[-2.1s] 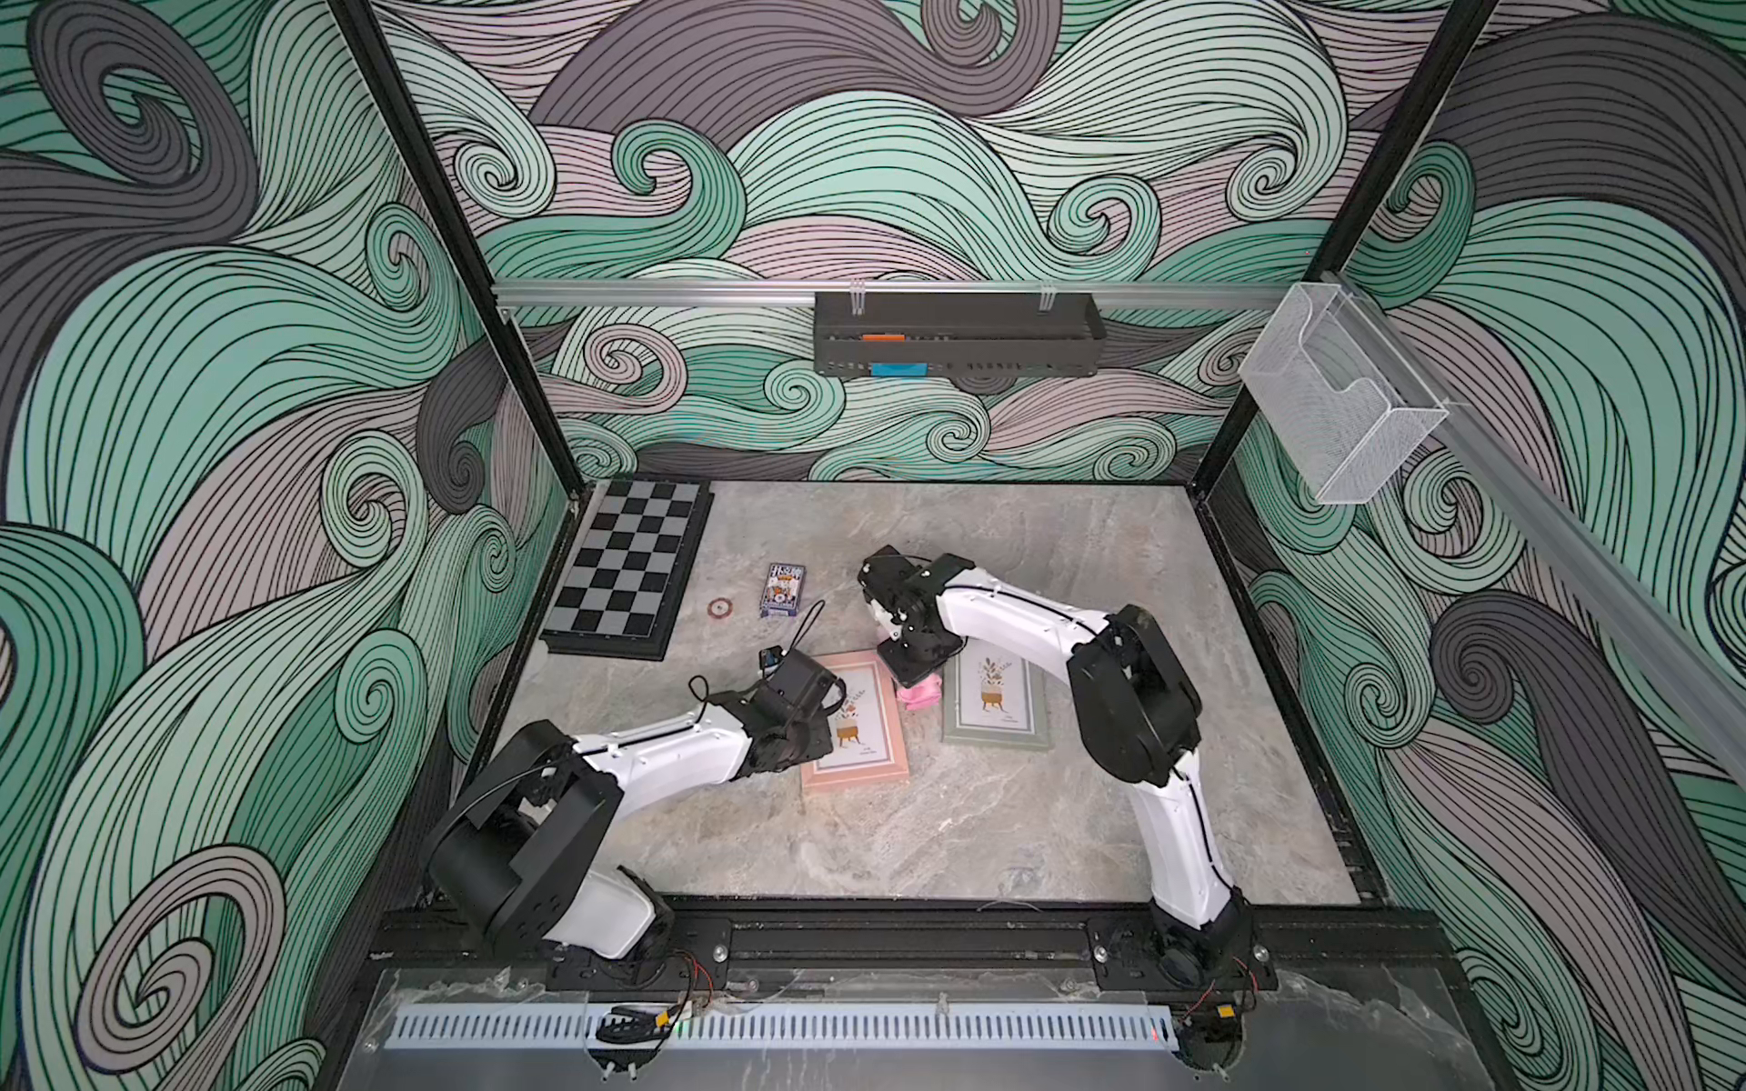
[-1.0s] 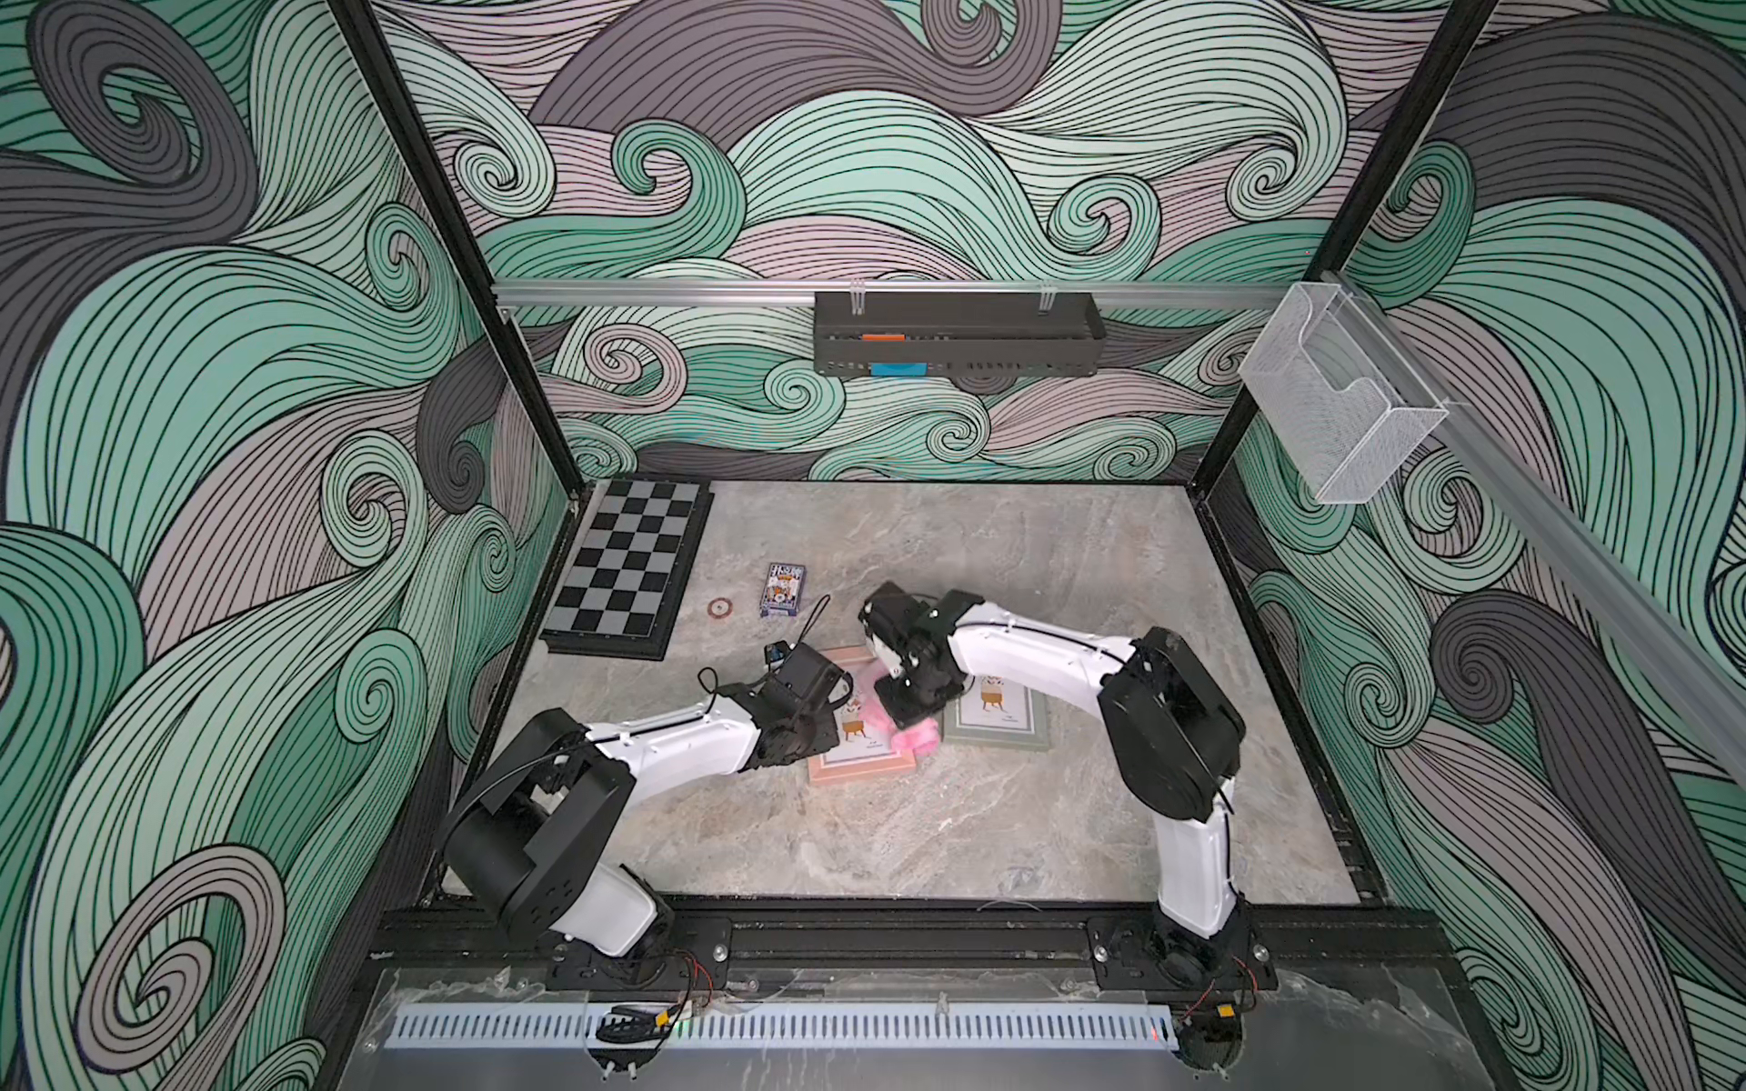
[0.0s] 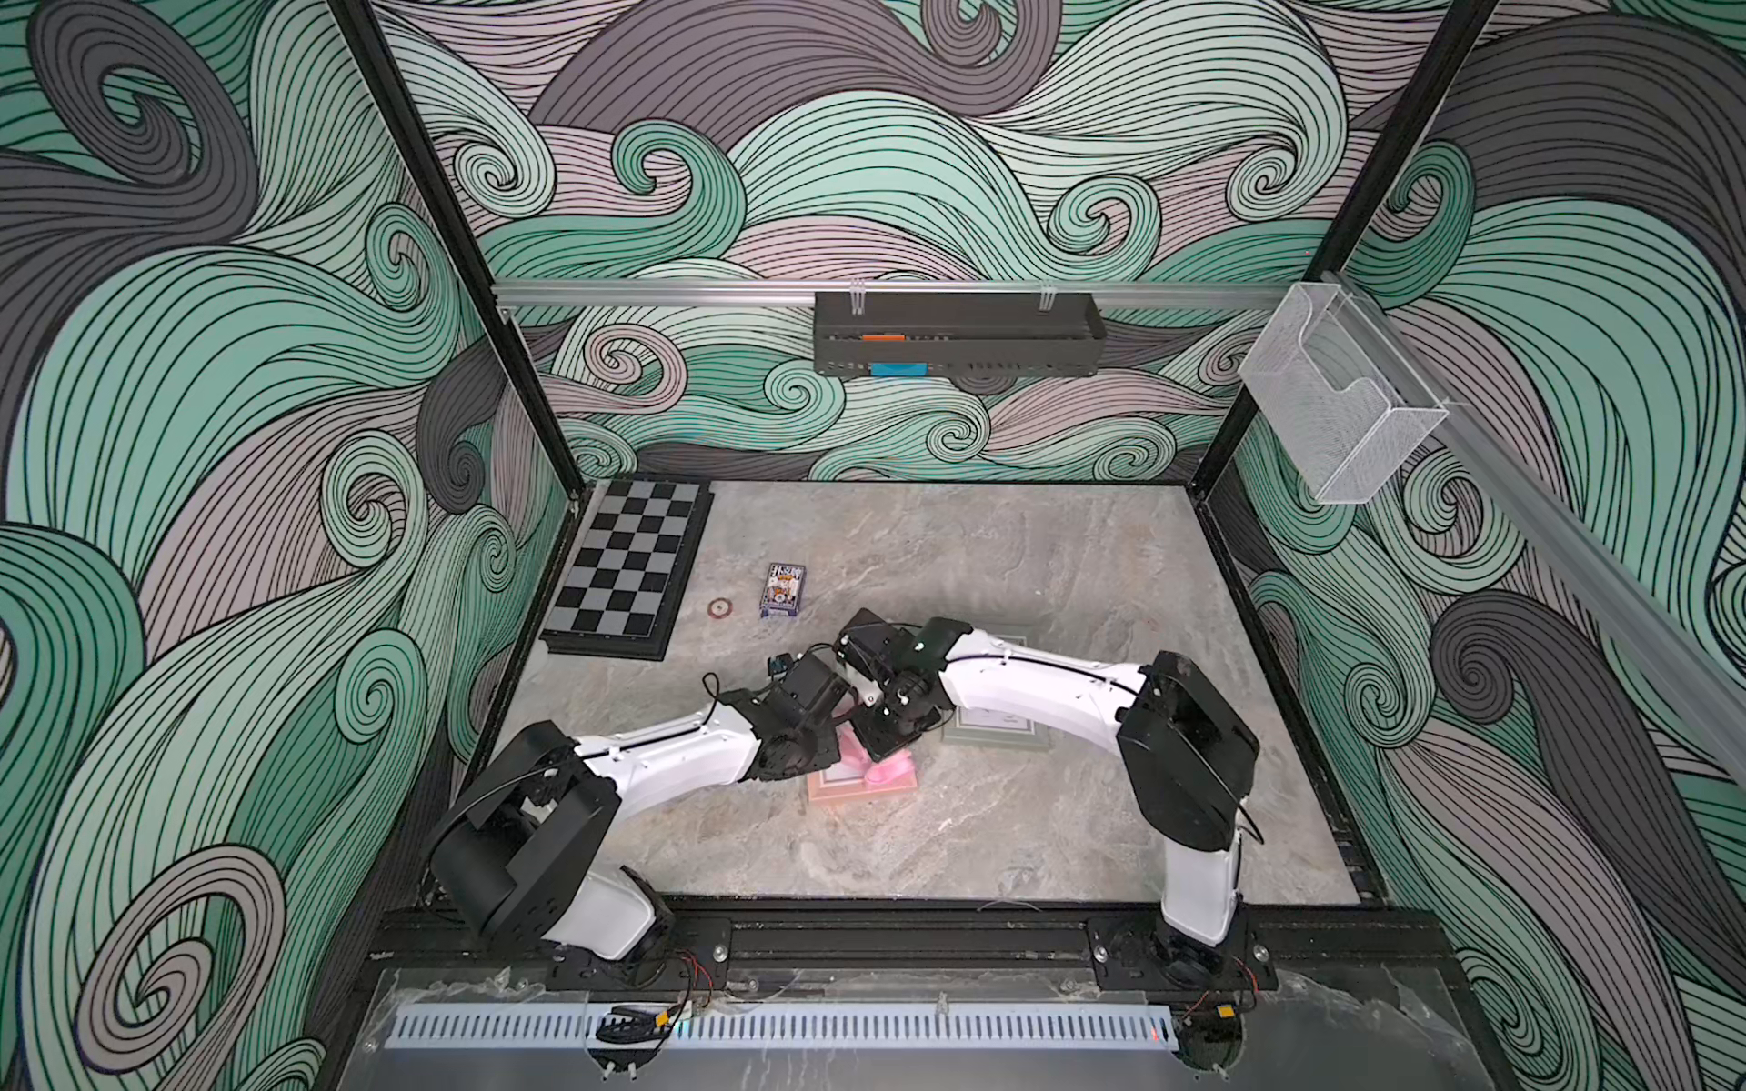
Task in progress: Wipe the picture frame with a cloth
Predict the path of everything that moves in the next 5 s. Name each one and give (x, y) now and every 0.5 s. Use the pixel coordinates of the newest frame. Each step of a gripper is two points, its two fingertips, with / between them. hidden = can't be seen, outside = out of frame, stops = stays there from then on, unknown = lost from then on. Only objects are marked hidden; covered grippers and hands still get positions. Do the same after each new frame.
pink cloth: (873, 750) (873, 764) (876, 750) (862, 773) (861, 784) (910, 747) (898, 741) (888, 727) (886, 703) (877, 687) (867, 680)
left gripper: (824, 758)/(819, 747) (832, 758)/(827, 747) (835, 753)/(829, 742) (824, 744)/(819, 733) (817, 736)/(812, 724) (825, 732)/(820, 718) (848, 704)/(858, 676) (855, 691)/(882, 655) (842, 703)/(880, 651) (830, 714)/(871, 645) (826, 713)/(867, 642)
right gripper: (870, 753)/(881, 747) (865, 769)/(876, 764) (868, 753)/(878, 747) (861, 785)/(872, 781) (867, 803)/(877, 801) (917, 766)/(926, 770) (902, 755)/(910, 762) (888, 735)/(895, 745) (883, 706)/(888, 717) (873, 688)/(879, 698) (862, 682)/(868, 691)

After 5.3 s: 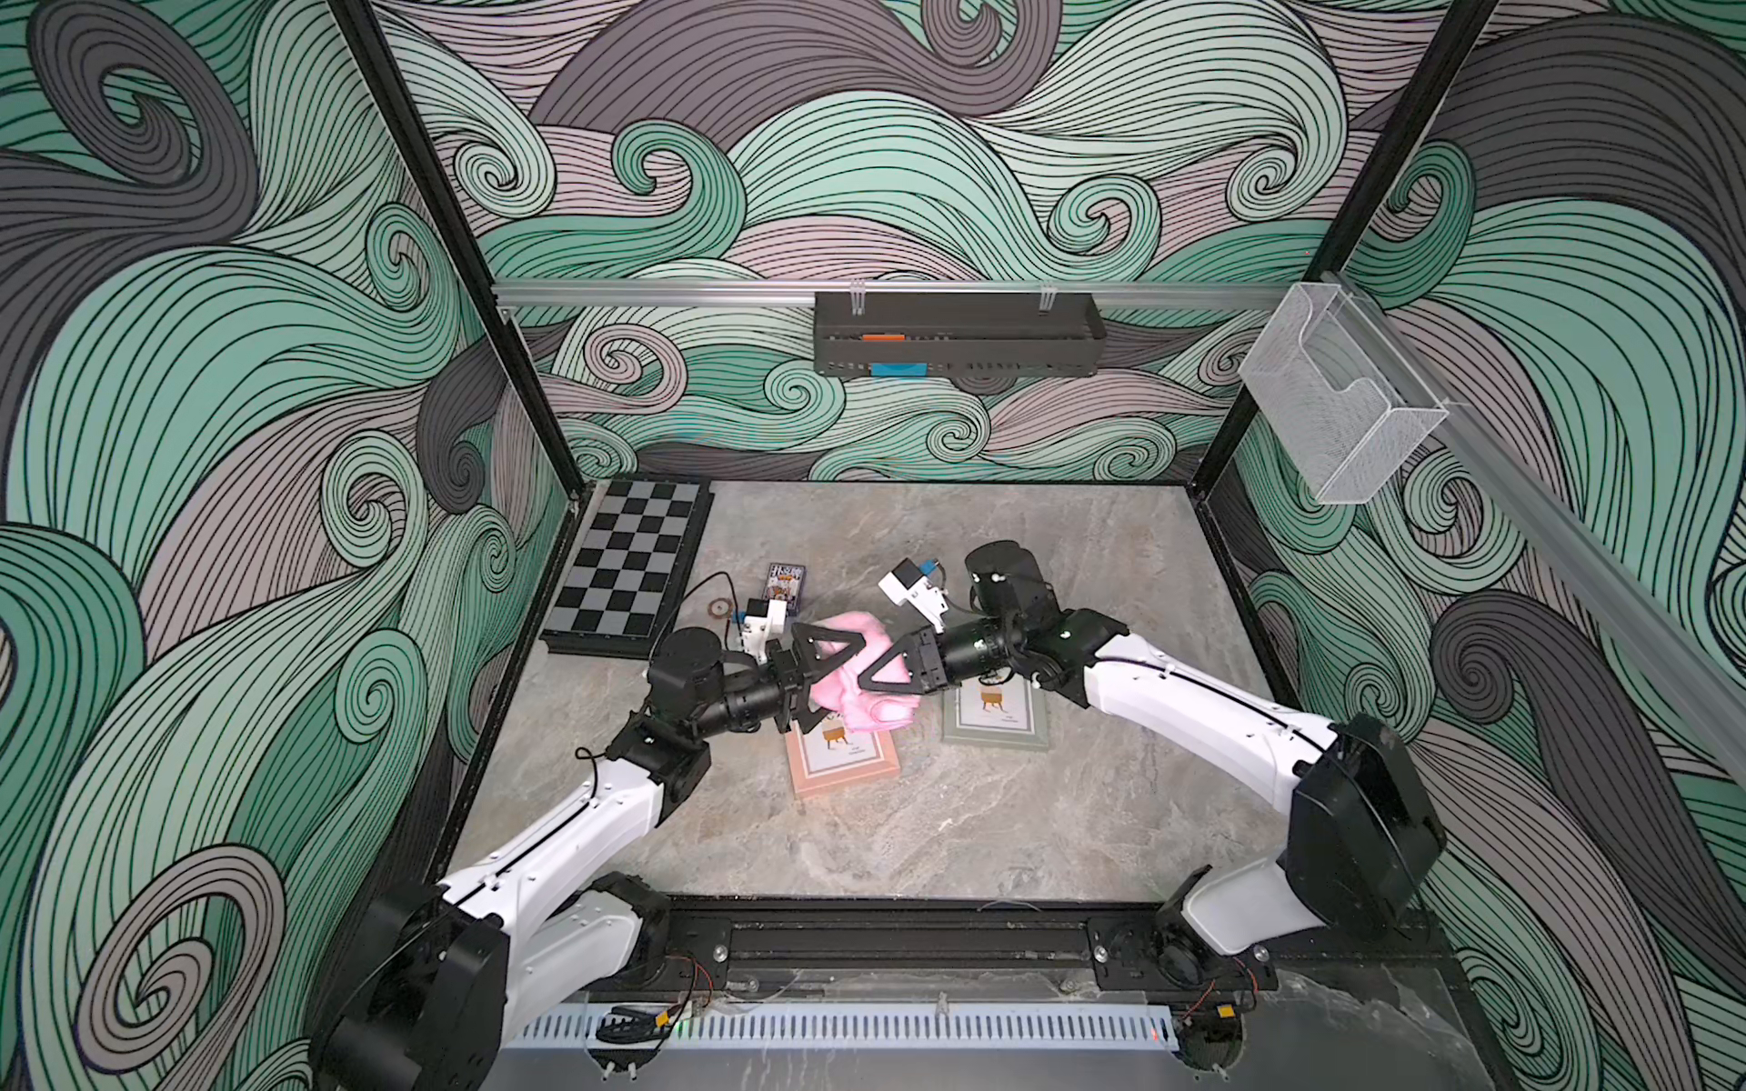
pink cloth: (862, 676) (858, 678) (806, 685) (759, 707) (737, 736) (776, 711) (825, 676) (834, 674) (810, 697) (810, 708) (793, 727)
left gripper: (824, 712)/(865, 641) (829, 692)/(862, 648) (794, 676)/(804, 657) (755, 691)/(758, 678) (737, 720)/(745, 709) (772, 698)/(780, 688) (817, 669)/(825, 660) (823, 668)/(832, 660) (799, 691)/(810, 683) (794, 700)/(805, 692) (777, 722)/(788, 714)
right gripper: (857, 679)/(862, 687) (849, 679)/(857, 692) (863, 681)/(876, 699) (871, 694)/(885, 710) (868, 715)/(878, 720) stops

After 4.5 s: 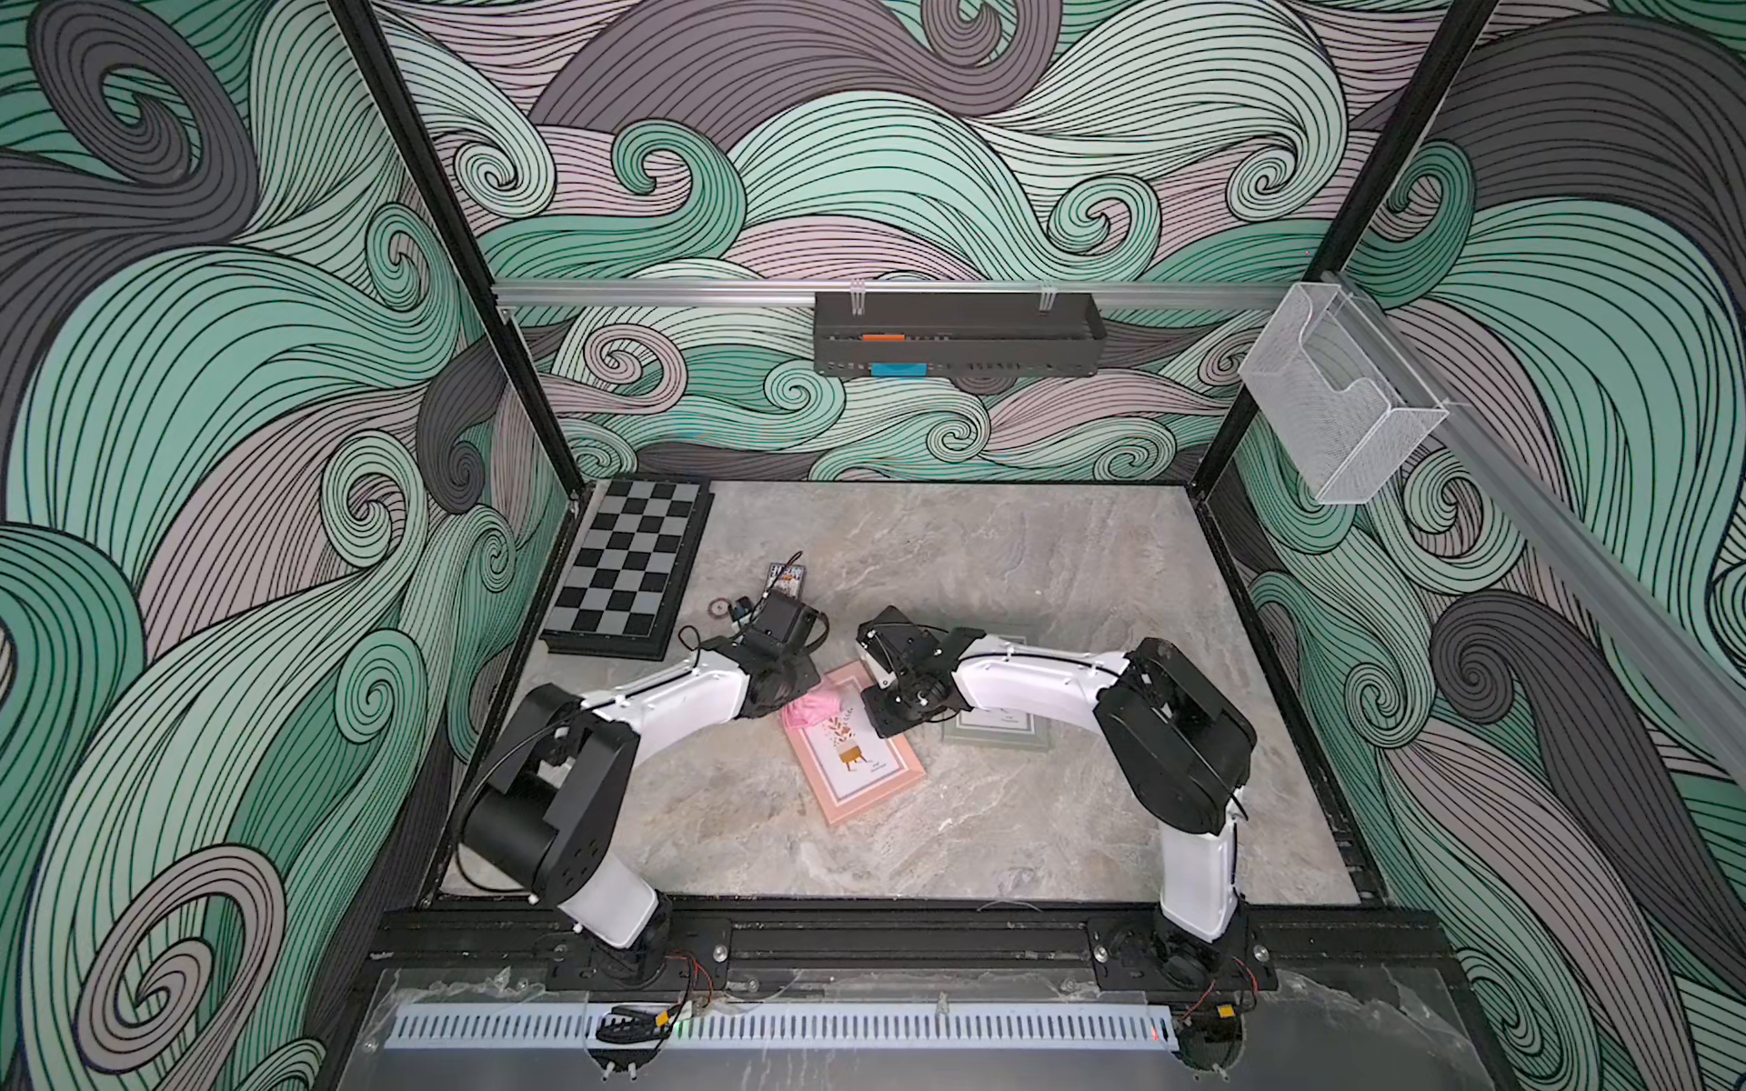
pink cloth: (810, 709) (793, 728) (790, 740) (798, 754) (816, 774) (821, 745) (835, 754) (850, 767) (862, 755) (863, 734) (868, 742)
left gripper: (794, 701)/(805, 693) (776, 723)/(787, 715) (775, 734)/(786, 725) (781, 748)/(792, 737) (795, 766)/(806, 756) (801, 737)/(812, 726) (815, 750)/(826, 739) (830, 763)/(841, 752) (845, 748)/(856, 737) (845, 728)/(856, 717) (851, 732)/(862, 721)

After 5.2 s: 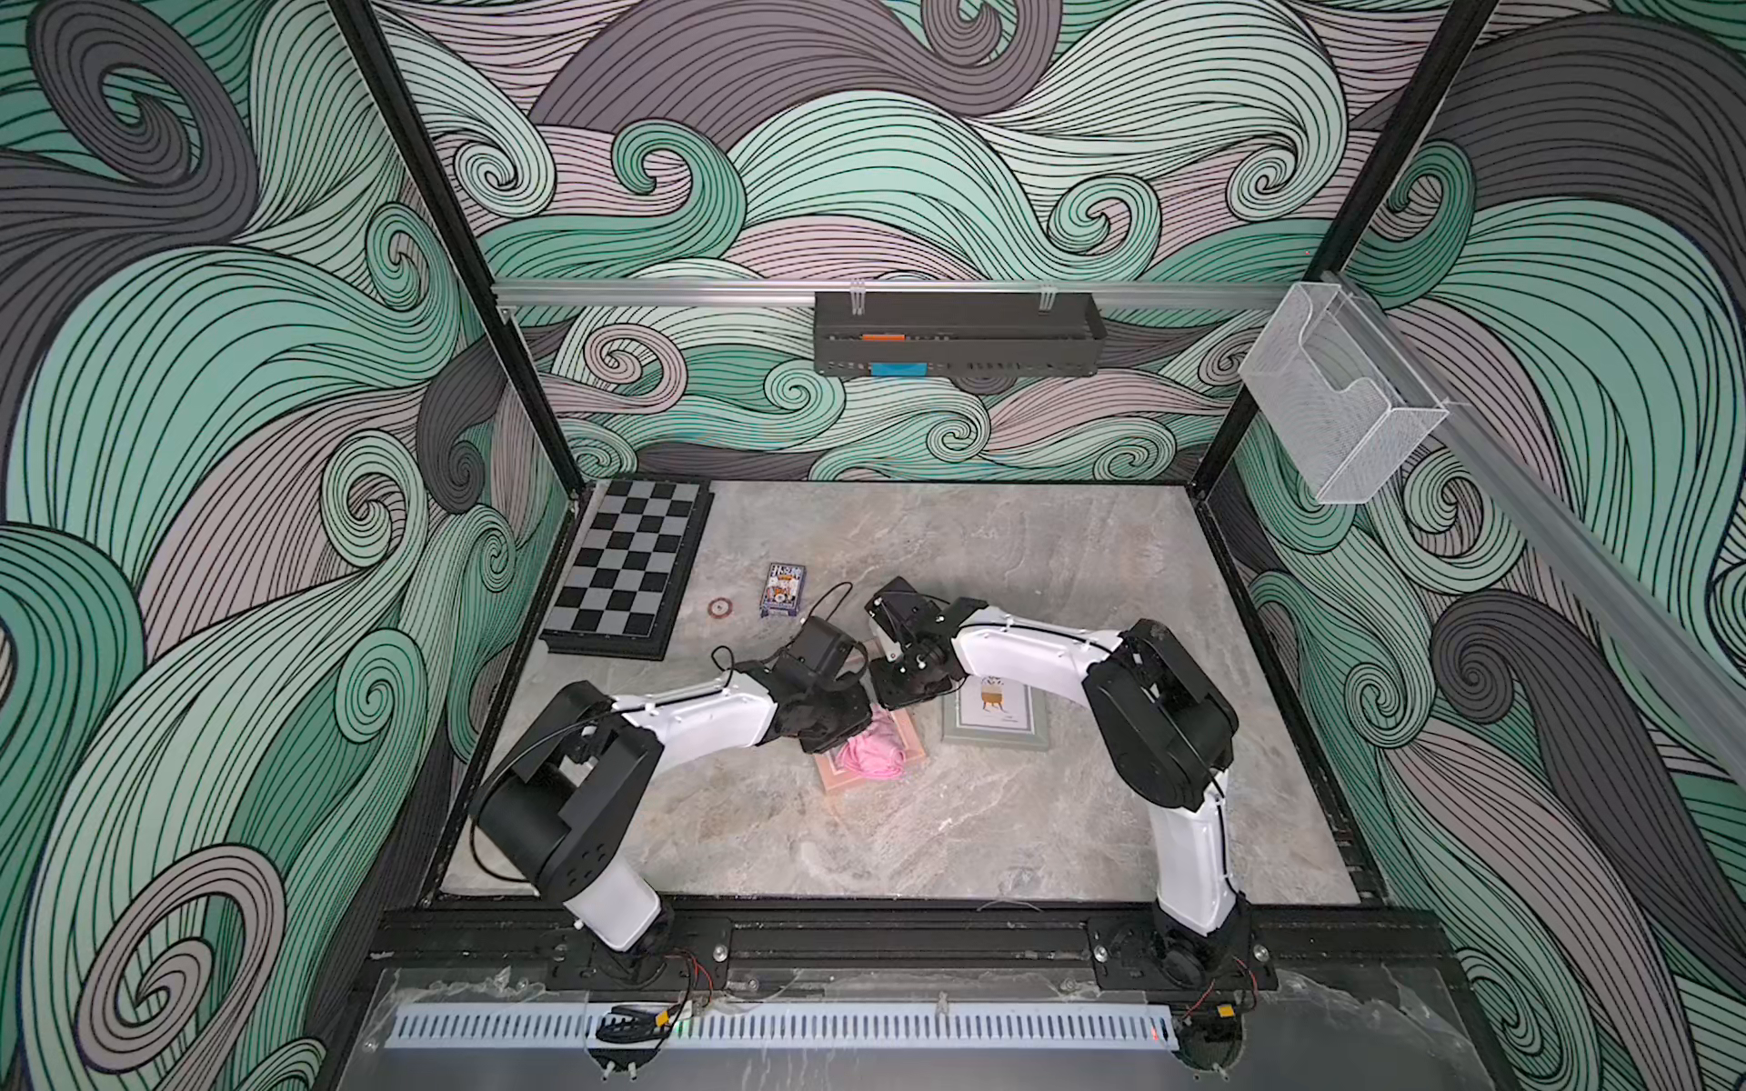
pink cloth: (870, 750) (819, 769) (800, 743) (791, 738) (816, 816) (908, 796) (947, 821) (892, 824) (855, 829) (818, 834) (869, 802)
left gripper: (854, 736)/(865, 726) (802, 758)/(813, 747) (787, 737)/(798, 726) (780, 734)/(791, 723) (805, 805)/(816, 794) (917, 783)/(925, 772) (955, 810)/(963, 799) (892, 816)/(900, 802) (857, 823)/(867, 811) (823, 830)/(833, 819) (870, 797)/(881, 786)

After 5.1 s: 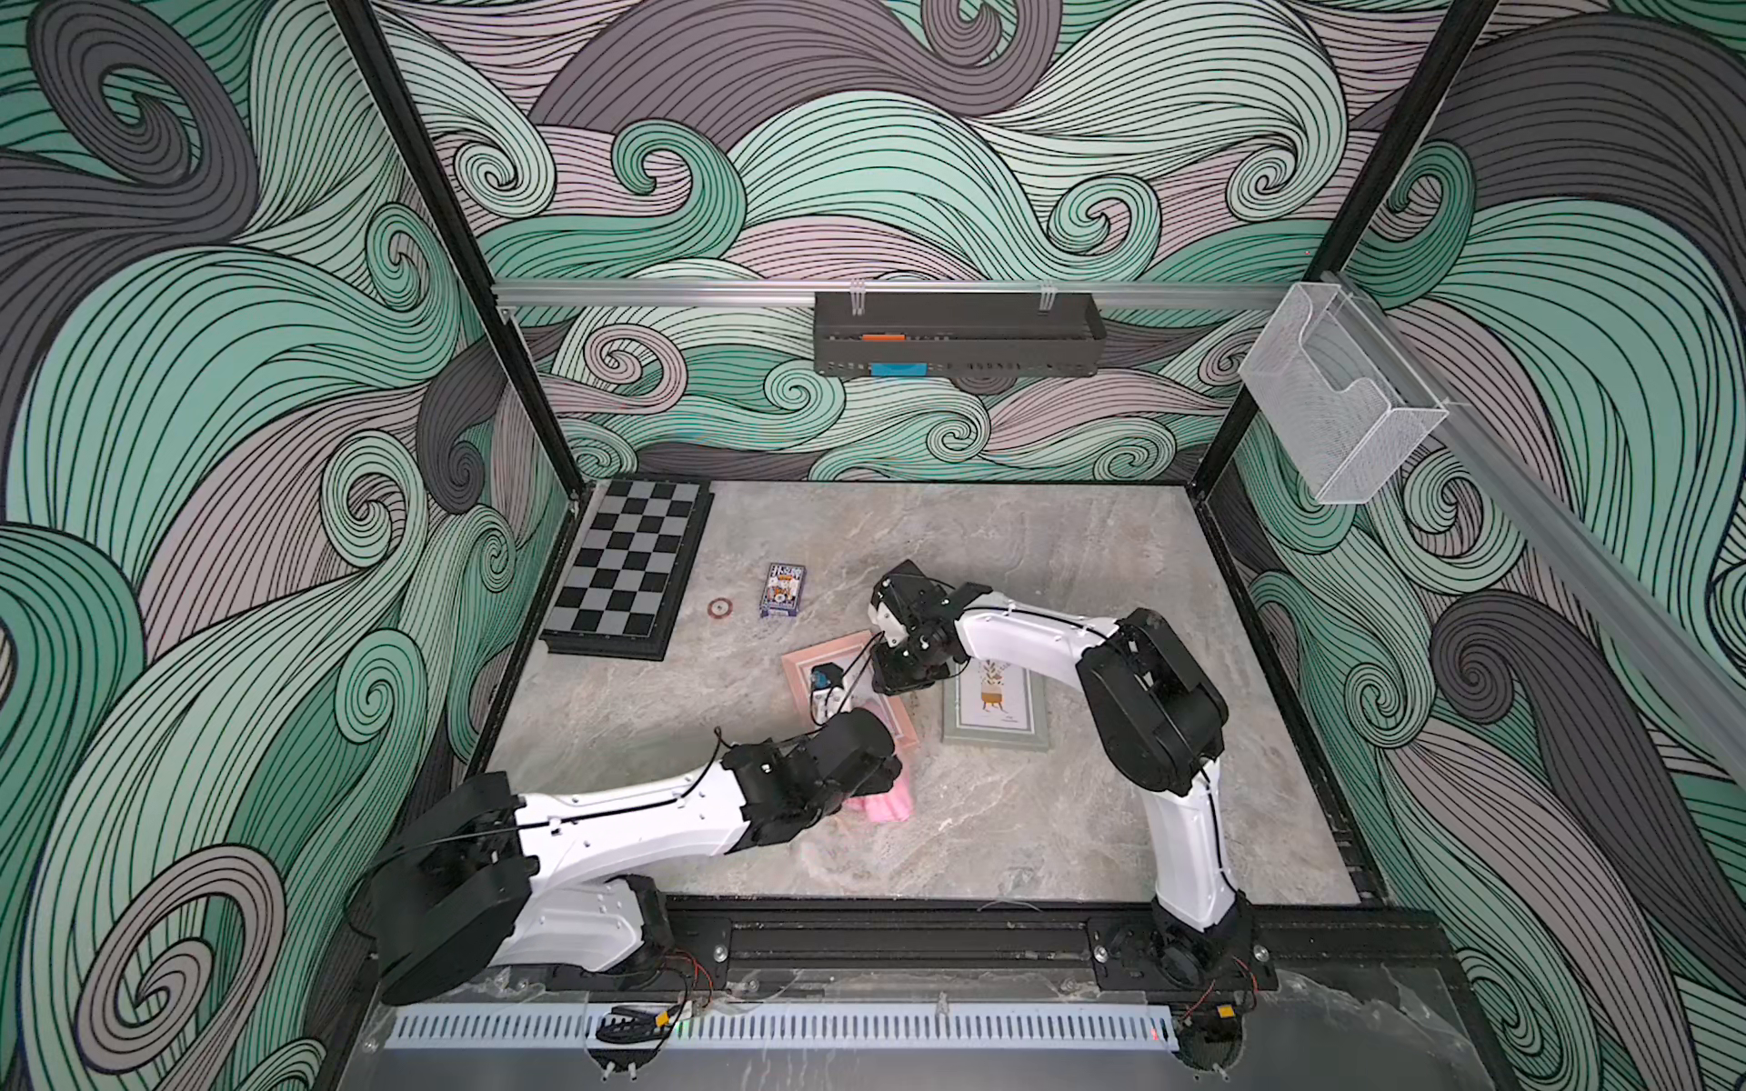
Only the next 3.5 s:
pink cloth: (884, 794) (906, 802) (828, 805) (766, 777) (741, 785) (730, 772) stops
left gripper: (884, 788)/(895, 777) (914, 791)/(925, 777) (844, 793)/(856, 781) (796, 761)/(812, 745) (794, 738)/(815, 714) (742, 704)/(765, 683) (689, 653)/(722, 639) (640, 650)/(693, 647)
right gripper: (878, 685)/(889, 690) (878, 685)/(889, 690) (878, 686)/(889, 691) (879, 691)/(891, 699) (881, 703)/(895, 716) (967, 655)/(988, 675) (1084, 636)/(1117, 652) (1074, 652)/(1118, 659)

